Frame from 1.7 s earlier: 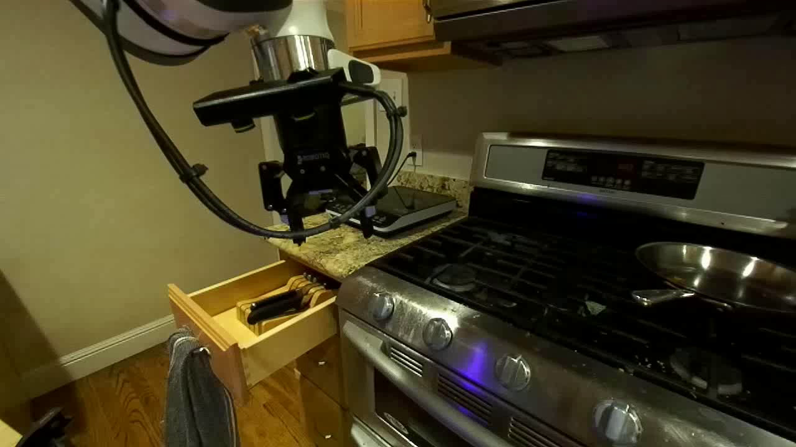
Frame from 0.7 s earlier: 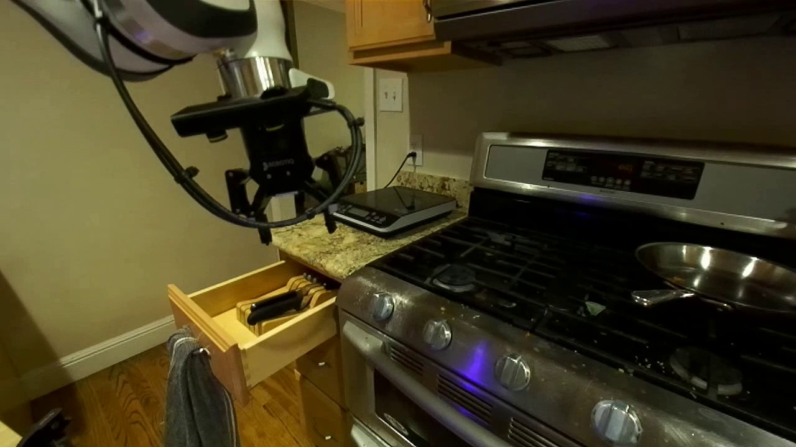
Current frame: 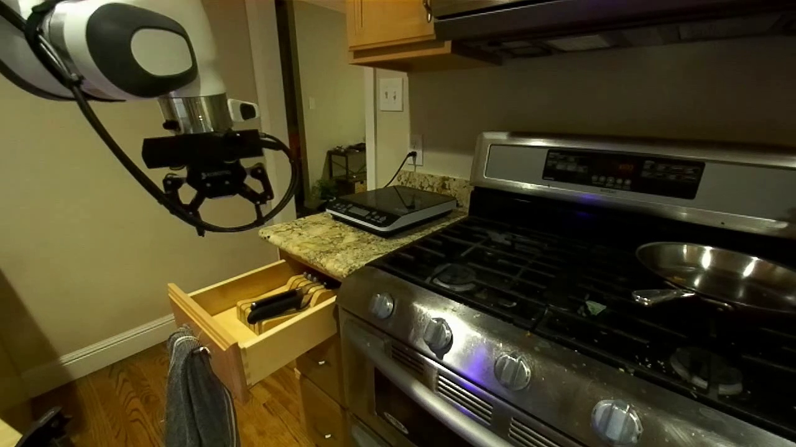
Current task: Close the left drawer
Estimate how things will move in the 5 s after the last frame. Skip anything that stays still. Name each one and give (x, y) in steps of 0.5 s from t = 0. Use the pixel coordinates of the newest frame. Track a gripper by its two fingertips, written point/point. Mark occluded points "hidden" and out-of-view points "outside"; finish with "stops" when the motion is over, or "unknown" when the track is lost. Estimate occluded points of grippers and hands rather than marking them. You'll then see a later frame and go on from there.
wooden drawer: (255, 322) (255, 322) (255, 322) (255, 322) (255, 322) (255, 322) (255, 322) (255, 322) (255, 322) (265, 318) (283, 311)
gray towel: (199, 400) (199, 400) (199, 400) (199, 400) (199, 400) (199, 400) (199, 400) (199, 400) (199, 400) (209, 398) (232, 392)
wooden knife block with knives: (286, 305) (286, 305) (286, 305) (286, 305) (286, 305) (286, 305) (286, 305) (286, 305) (286, 305) (294, 302) (311, 294)
gripper: (261, 223)/(207, 233) (248, 227)/(194, 237) (234, 236)/(180, 249) (209, 253)/(157, 269) (196, 261)/(144, 278) (198, 259)/(146, 278) (179, 266)/(133, 289) (166, 291)/(144, 304) (177, 313)/(175, 314) (193, 323)/(190, 325) (224, 307)/(221, 309)

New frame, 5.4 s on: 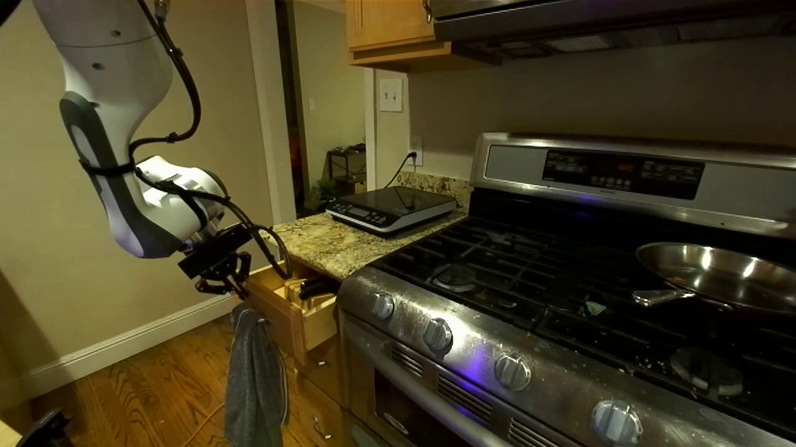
wooden drawer: (297, 305) (311, 294) stops
gray towel: (255, 385) (286, 371) (297, 363) stops
gripper: (246, 295)/(244, 297) (281, 280)/(279, 282) (292, 276)/(290, 278) (284, 268)/(272, 278) (263, 274)/(254, 282) (247, 286)/(245, 287) (248, 281)/(246, 282) (259, 281)/(246, 286) (292, 281)/(273, 288) (297, 283)/(294, 284) (299, 282)/(296, 283)

